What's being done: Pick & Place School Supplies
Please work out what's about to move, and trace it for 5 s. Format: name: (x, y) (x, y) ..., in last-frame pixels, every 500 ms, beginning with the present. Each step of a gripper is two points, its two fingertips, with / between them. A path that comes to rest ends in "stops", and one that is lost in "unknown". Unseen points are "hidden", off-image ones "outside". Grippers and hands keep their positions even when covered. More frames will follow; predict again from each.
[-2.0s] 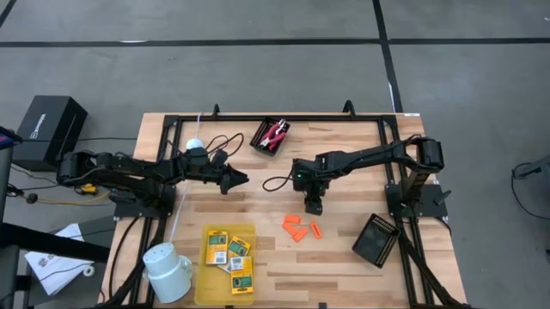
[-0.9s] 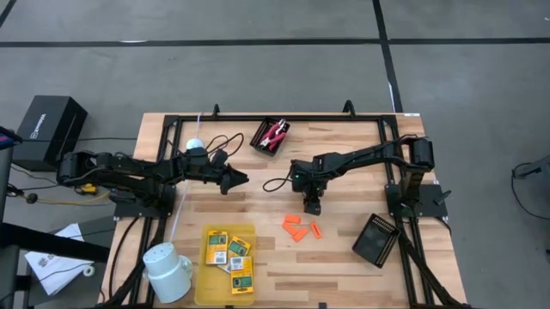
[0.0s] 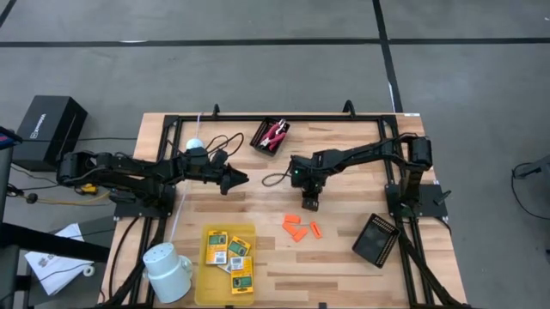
orange eraser: hidden (349, 199) (367, 223) (373, 242) stops
robot's right gripper: (304, 201)/(305, 200) (333, 191)/(333, 190) (361, 221)/(362, 220) (366, 242)/(367, 241) (363, 241)/(367, 240) (358, 247)/(368, 242) (332, 207)/(334, 206) (319, 211)/(319, 211) (310, 227)/(310, 227) (316, 228)/(316, 228) (320, 229)/(320, 229)

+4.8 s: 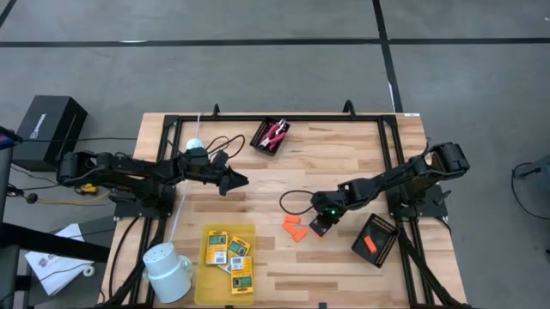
robot's right gripper: (318, 228)/(318, 228) (321, 230)/(321, 230) (313, 225)/(313, 225) (313, 235)/(313, 235) (315, 233)/(315, 233) (316, 230)/(316, 230) (313, 217)/(313, 217) (317, 228)/(317, 228) (320, 226)/(320, 226) (324, 228)/(324, 228) (328, 227)/(328, 227)

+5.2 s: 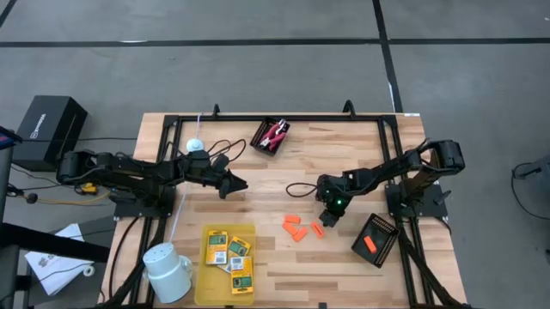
robot's right gripper: (328, 226)/(328, 226) (321, 221)/(321, 221) (317, 225)/(317, 225) (317, 231)/(317, 231) (319, 227)/(319, 227) (319, 225)/(319, 225) (315, 225)/(315, 225) (317, 228)/(317, 228) (319, 231)/(319, 231) (320, 230)/(320, 230) (319, 227)/(319, 227)

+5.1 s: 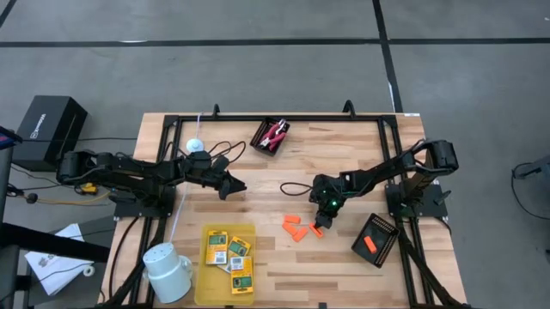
robot's left gripper: (246, 185)/(247, 188) (246, 185)/(247, 189) (246, 185)/(247, 189) (246, 185)/(247, 189) (246, 186)/(247, 189) (248, 190)/(248, 193) (273, 213)/(273, 218) (287, 218)/(286, 218) (287, 220)/(287, 220) (289, 213)/(289, 213) (291, 218)/(291, 218)
robot's right gripper: (320, 226)/(320, 226) (320, 224)/(320, 224) (320, 222)/(320, 222) (318, 221)/(318, 221) (327, 210)/(327, 210) (293, 184)/(293, 184) (286, 162)/(285, 161) (298, 154)/(296, 152) (300, 143)/(299, 141) stops

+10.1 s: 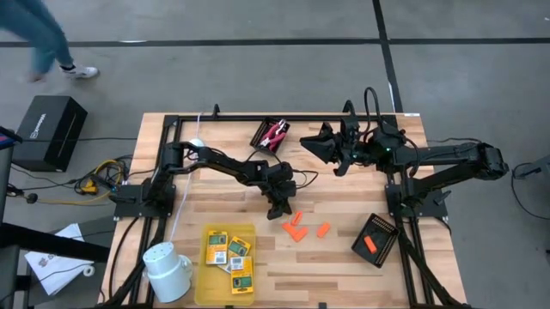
robot's left gripper: (288, 212)/(288, 212) (290, 211)/(290, 211) (295, 213)/(295, 213) (296, 216)/(296, 216) (296, 217)/(296, 217) (296, 219)/(296, 219) (294, 218)/(294, 218) (291, 217)/(291, 217) (290, 213)/(290, 213) (287, 201)/(287, 201) (282, 182)/(282, 186)
robot's right gripper: (301, 142)/(300, 140) (301, 143)/(300, 140) (301, 143)/(300, 140) (301, 143)/(300, 140) (301, 143)/(300, 140) (301, 143)/(300, 140) (301, 143)/(300, 140) (301, 146)/(300, 143) (301, 148)/(300, 145) (306, 142)/(305, 139) (314, 144)/(313, 142)

